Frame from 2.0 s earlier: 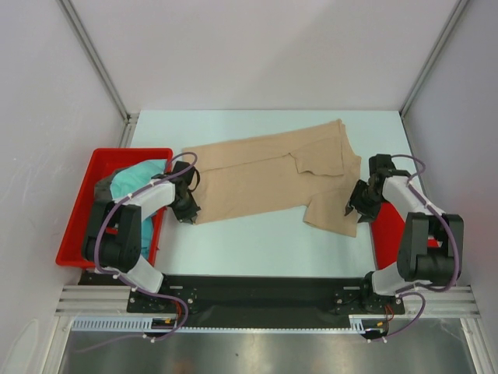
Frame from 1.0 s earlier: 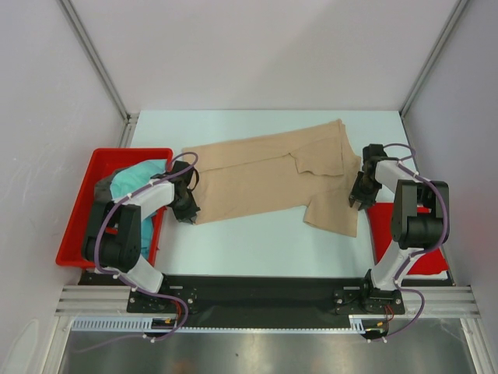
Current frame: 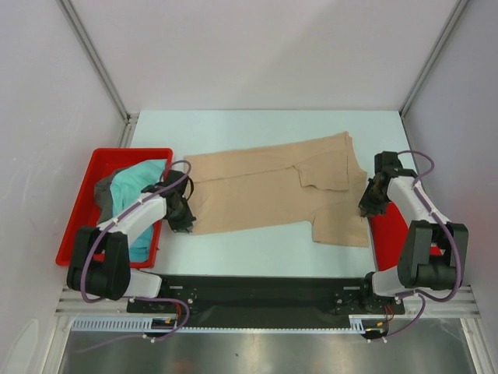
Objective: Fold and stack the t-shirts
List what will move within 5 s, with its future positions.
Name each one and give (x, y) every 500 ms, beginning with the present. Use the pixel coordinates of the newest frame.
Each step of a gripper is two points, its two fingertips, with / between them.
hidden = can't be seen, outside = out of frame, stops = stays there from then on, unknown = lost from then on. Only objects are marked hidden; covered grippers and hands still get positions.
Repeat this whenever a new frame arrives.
tan t-shirt: (283, 188) (279, 172) (277, 170) stops
robot's left gripper: (189, 230)/(189, 230) (189, 198)/(189, 198) (185, 188)/(185, 188) (185, 191)/(185, 191) (186, 186)/(186, 186) (174, 186)/(191, 181) (211, 183)/(217, 182) (216, 196)/(219, 195) (214, 191)/(215, 191) stops
robot's right gripper: (364, 215)/(364, 215) (360, 172)/(360, 172) (352, 158)/(352, 158) (348, 155)/(348, 155) (346, 155)/(346, 155) (347, 141)/(355, 145) (297, 178)/(299, 179) (292, 181)/(292, 181) (294, 181)/(294, 181) (292, 164)/(292, 164) (299, 172)/(300, 173)

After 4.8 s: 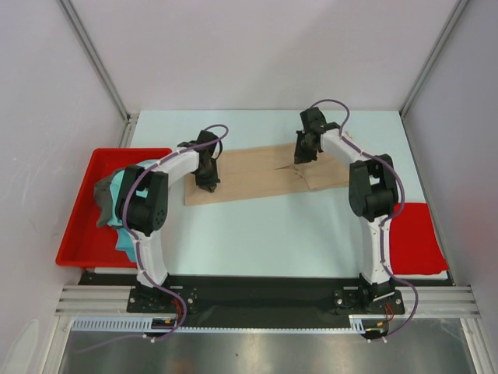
robot's left gripper: (212, 190)/(213, 190) (213, 189)/(213, 189) (212, 190)/(213, 190) (212, 190)/(212, 190) (213, 190)/(215, 190) (214, 193)/(220, 192) (216, 190)/(224, 190) (212, 197)/(220, 196) stops
robot's right gripper: (295, 163)/(297, 163) (300, 179)/(300, 179) (300, 171)/(300, 171) (299, 162)/(300, 162) (342, 156)/(345, 157) (350, 177)/(363, 191) (350, 174)/(358, 187) (351, 171)/(357, 181) (353, 182)/(361, 194) (351, 171)/(360, 187) (356, 168)/(356, 168)

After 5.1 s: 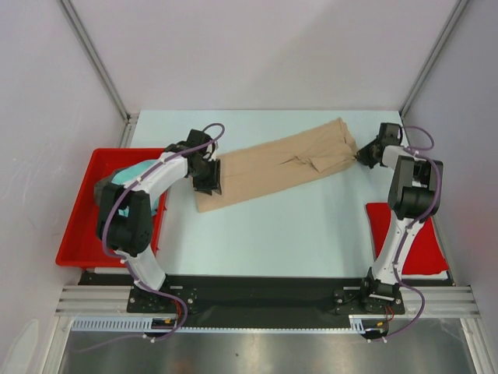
tan t-shirt: (278, 165) (282, 160) (282, 160) (282, 160) (282, 160) (283, 167) (288, 184) (293, 199) (293, 199) (292, 198) (290, 195)
robot's left gripper: (212, 193)/(221, 193) (208, 183)/(217, 182) (202, 197)/(213, 197) (199, 195)/(210, 195) (197, 194)/(209, 194) (195, 193)/(208, 193) (209, 209)/(223, 208) (223, 226)/(237, 227) stops
robot's right gripper: (357, 158)/(357, 158) (352, 132)/(366, 145) (276, 179)/(291, 191) (228, 210)/(237, 220) (222, 208)/(227, 214) (234, 220)/(234, 220) (294, 276)/(295, 276) (324, 196)/(339, 207) (343, 136)/(357, 148) (340, 136)/(350, 144) (322, 125)/(323, 126)

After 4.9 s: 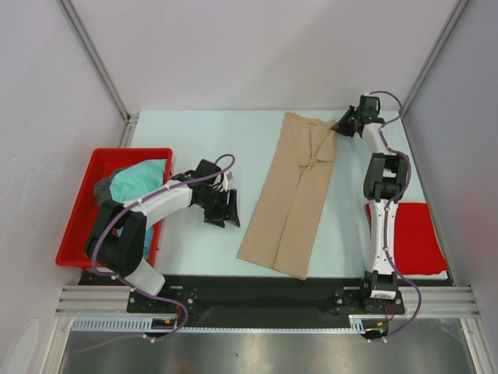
robot's left gripper: (225, 226)/(239, 225) (225, 226)/(239, 225) (231, 236)/(244, 235) (246, 250)/(248, 250) (240, 259)/(243, 259) (234, 256)/(244, 254) (233, 252)/(243, 251) stops
robot's right gripper: (332, 129)/(333, 129) (317, 122)/(325, 129) (335, 129)/(346, 138) (326, 148)/(337, 156) (311, 151)/(321, 158) (308, 165)/(315, 173) (315, 157)/(321, 163) (316, 155)/(320, 160) (313, 144)/(313, 144) (274, 142)/(278, 144) (299, 130)/(309, 135)

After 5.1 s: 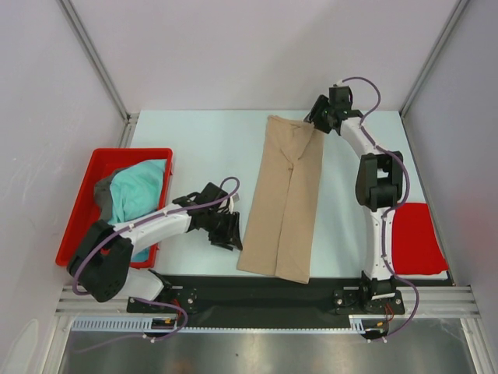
robot's left gripper: (233, 248)/(242, 248) (264, 189)/(274, 189) (286, 152)/(293, 151) (282, 147)/(290, 145) (281, 150)/(289, 148) (280, 151)/(288, 148) (286, 150)/(286, 150) (279, 150)/(279, 150) (275, 156)/(275, 156) (273, 161)/(273, 161) (282, 154)/(282, 154)
robot's right gripper: (304, 121)/(314, 127) (307, 125)/(315, 130) (310, 123)/(317, 128) (308, 125)/(316, 130) (307, 124)/(313, 128) (306, 124)/(311, 128) (307, 125)/(310, 126) (307, 124)/(314, 129) (312, 125)/(318, 130) (299, 115)/(307, 120) (306, 131)/(310, 134)

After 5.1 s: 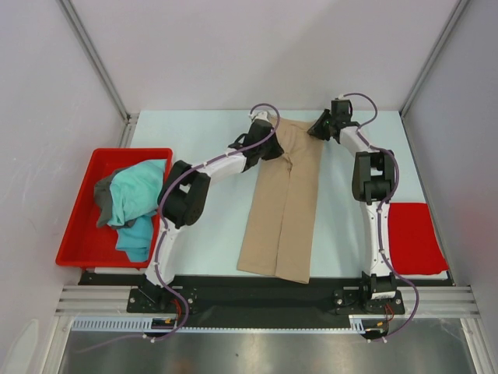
robot's left gripper: (283, 151)/(283, 151) (277, 157)/(277, 157) (273, 161)/(276, 160) (273, 135)/(277, 134) (275, 136)/(278, 135) (272, 142)/(278, 140) (276, 141)/(279, 139) (273, 139)/(273, 139) (269, 137)/(269, 137) (260, 142)/(268, 139) (271, 118)/(274, 117)
robot's right gripper: (308, 132)/(310, 134) (312, 134)/(313, 135) (312, 134)/(313, 135) (312, 134)/(313, 135) (311, 134)/(313, 135) (311, 134)/(313, 135) (311, 134)/(313, 135) (311, 133)/(313, 135) (311, 133)/(313, 135) (311, 132)/(313, 134) (298, 136)/(303, 138)

